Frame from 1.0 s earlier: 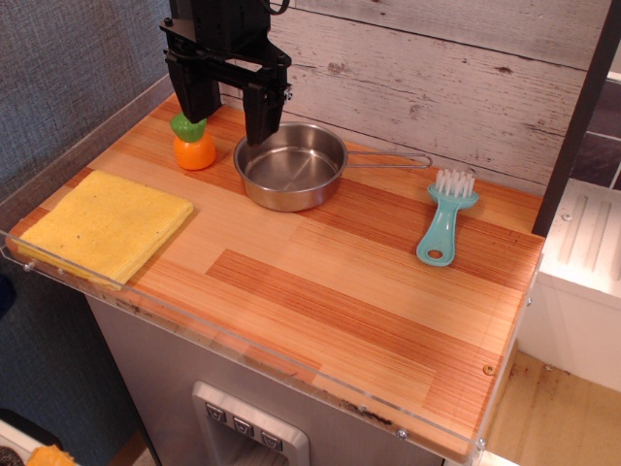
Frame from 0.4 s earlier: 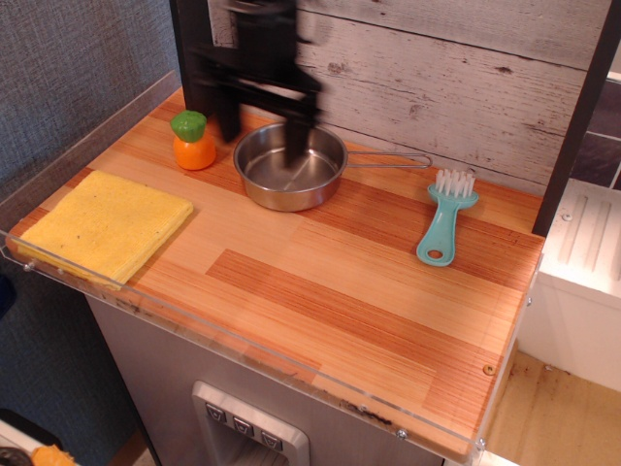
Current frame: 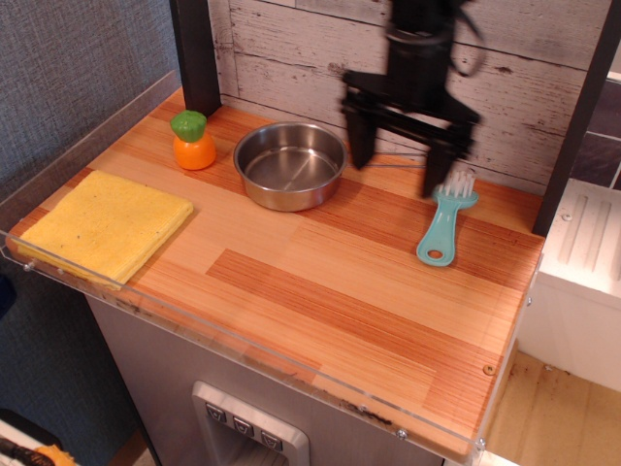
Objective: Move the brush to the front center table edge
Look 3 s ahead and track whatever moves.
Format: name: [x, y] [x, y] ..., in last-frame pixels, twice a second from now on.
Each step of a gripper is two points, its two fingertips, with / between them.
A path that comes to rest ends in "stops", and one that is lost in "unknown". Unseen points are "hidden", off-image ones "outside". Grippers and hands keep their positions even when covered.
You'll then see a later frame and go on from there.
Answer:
teal brush with white bristles: [445, 216] [445, 215] [445, 215] [411, 225] [353, 243] [295, 260] [260, 271]
black robot gripper: [360, 169]/[428, 197] [393, 206]/[459, 230] [408, 231]/[458, 248] [384, 245]/[422, 259] [325, 259]/[361, 278] [265, 274]/[300, 296] [229, 282]/[264, 307]

